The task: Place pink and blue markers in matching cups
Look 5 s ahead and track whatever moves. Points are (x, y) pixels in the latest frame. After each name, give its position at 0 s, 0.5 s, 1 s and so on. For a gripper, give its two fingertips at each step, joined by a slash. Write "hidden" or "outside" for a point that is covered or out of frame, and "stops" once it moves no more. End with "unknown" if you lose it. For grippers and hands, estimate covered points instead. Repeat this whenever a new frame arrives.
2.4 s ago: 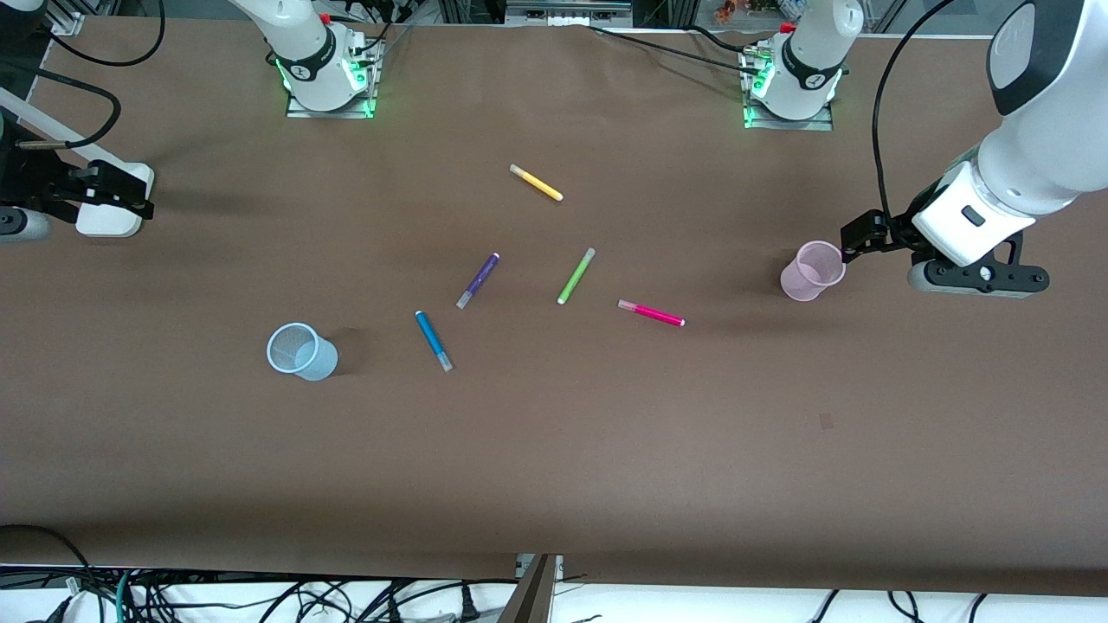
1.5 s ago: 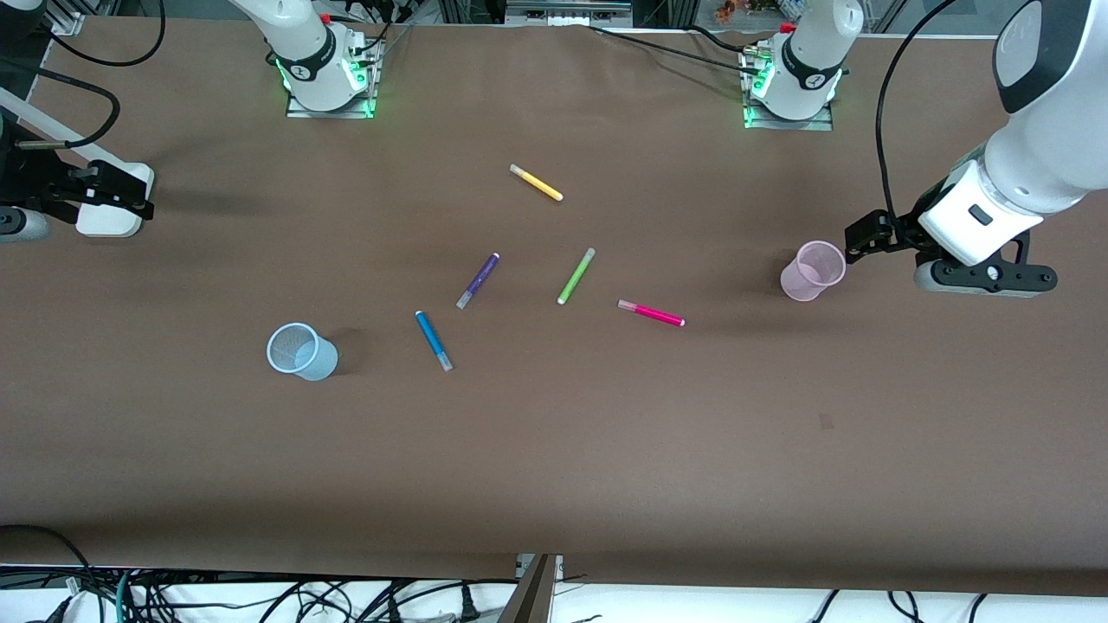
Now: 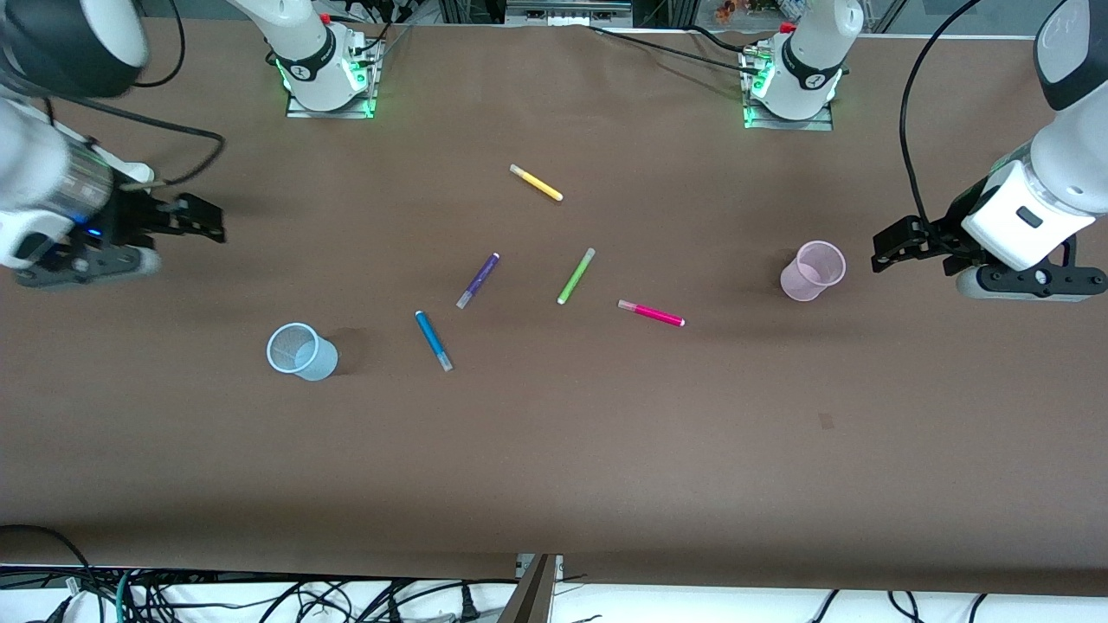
blue marker: (433, 341) (433, 341) (433, 341) (433, 341) (433, 341) (433, 341) hidden hidden hidden hidden (347, 342)
robot's left gripper: (877, 265)/(943, 267) (866, 265)/(930, 263) (798, 263)/(846, 230) (708, 281)/(744, 238) (667, 304)/(692, 259) (652, 327)/(668, 283) (649, 336)/(659, 293) (640, 338)/(651, 297) (641, 335)/(651, 296) stops
robot's right gripper: (150, 245)/(215, 236) (233, 274)/(293, 258) (315, 323)/(367, 305) (379, 342)/(426, 322) (410, 358)/(452, 338) (413, 362)/(453, 343) (422, 365)/(455, 350) (435, 362)/(443, 358) (429, 370)/(437, 366) (377, 369)/(385, 363) (356, 356)/(362, 348)

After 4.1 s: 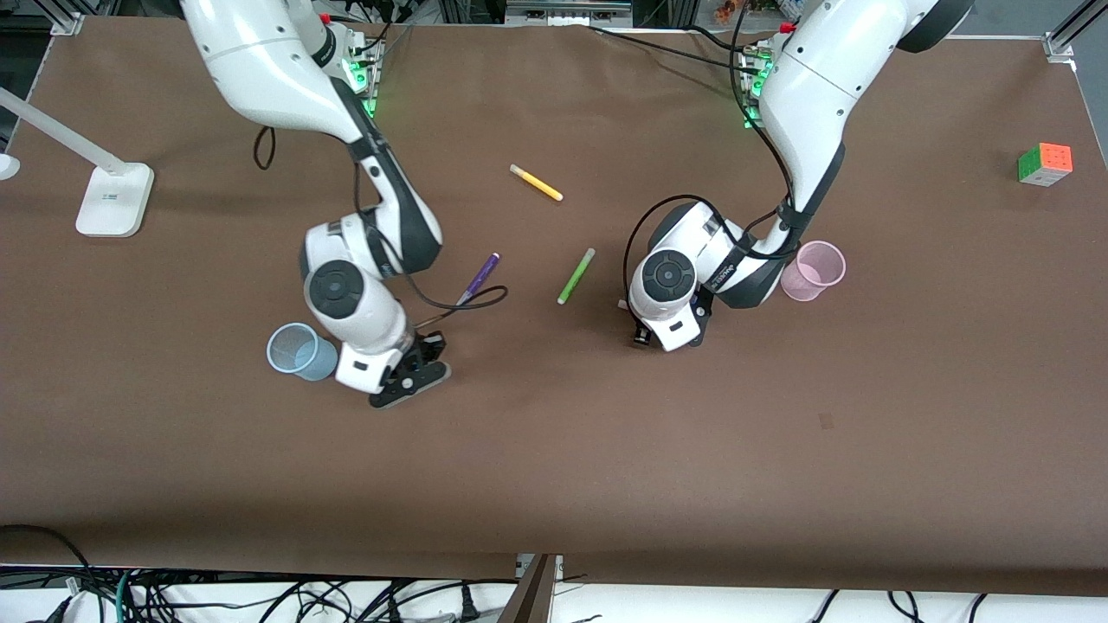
blue marker: hidden (353, 346) (344, 340) (327, 335) (316, 325) (297, 317) (294, 317) (296, 320) stops
pink marker: (651, 313) (651, 313) (652, 311) (653, 310) (653, 310) (673, 313) (717, 305) (766, 294) (816, 283) (845, 287) (859, 294)
robot's left gripper: (641, 334)/(651, 296) (642, 331)/(653, 295) (644, 323)/(651, 302) (647, 314)/(650, 305) (647, 314)/(650, 305) (667, 321)/(670, 311) (715, 299)/(722, 289) (767, 266)/(779, 260) (811, 257)/(825, 257) (834, 265)/(848, 268) (854, 277)/(867, 284)
robot's right gripper: (418, 373)/(426, 369) (374, 364)/(381, 357) (354, 351)/(359, 342) (338, 341)/(340, 332) (334, 332)/(335, 323) (311, 322)/(310, 312) (313, 321)/(312, 311) (311, 324)/(311, 314) stops

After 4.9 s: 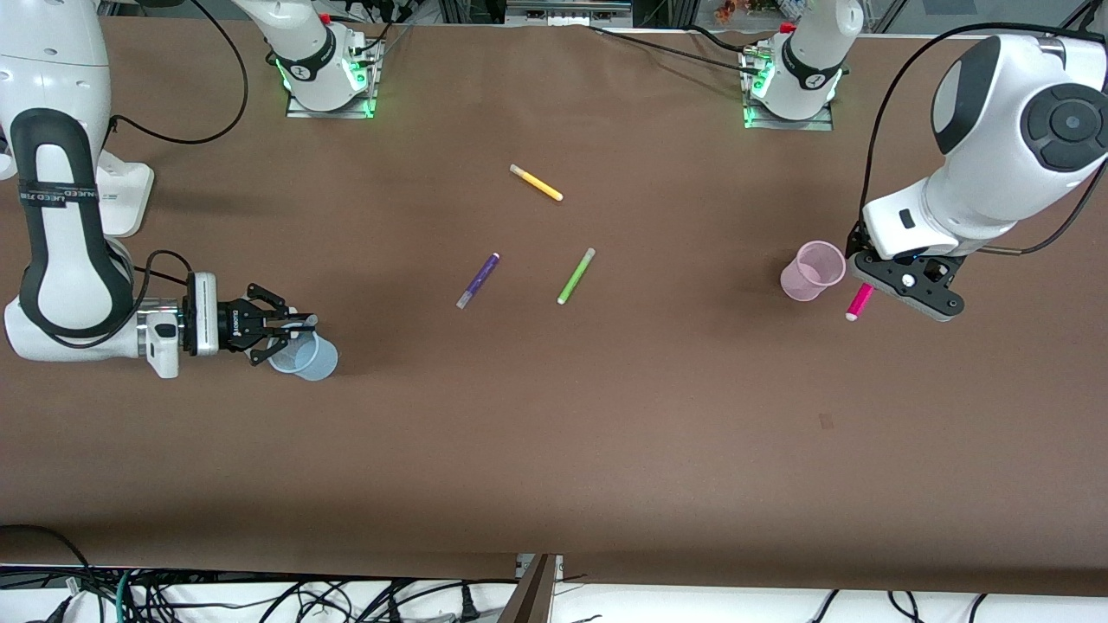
blue marker: (298, 325) (300, 337) (303, 350) stops
pink marker: (862, 294) (848, 292) (835, 289) (826, 278) (819, 272) (812, 272) stops
robot's left gripper: (863, 275)/(876, 282) (821, 292)/(831, 300) (826, 285)/(833, 294) (807, 274)/(813, 283) (816, 269)/(821, 278) (804, 269)/(809, 279) (803, 254)/(822, 293) (823, 248)/(845, 294) (892, 241)/(933, 284) (888, 246)/(949, 269) (873, 254)/(938, 254)
robot's right gripper: (314, 328)/(313, 317) (300, 353)/(300, 309) (259, 361)/(273, 311) (212, 346)/(246, 315) (184, 296)/(237, 289) (162, 235)/(224, 241) (101, 209)/(164, 220) (91, 211)/(158, 219) stops

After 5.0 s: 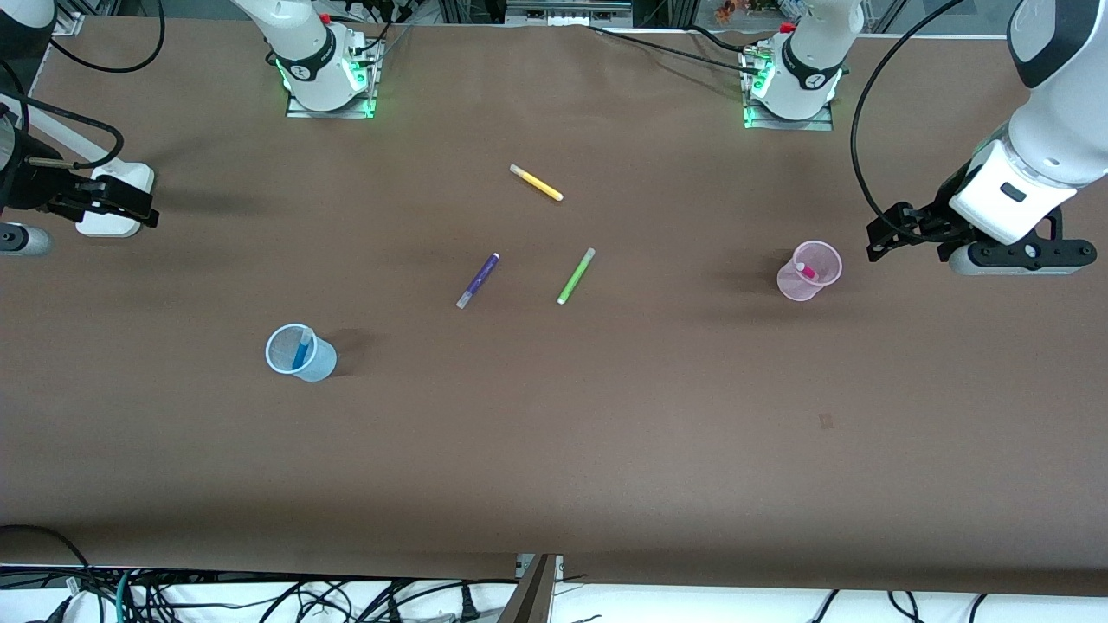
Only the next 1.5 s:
robot's left gripper: (872, 255)/(938, 254) (861, 250)/(924, 248) (849, 245)/(912, 245) (846, 230)/(912, 231)

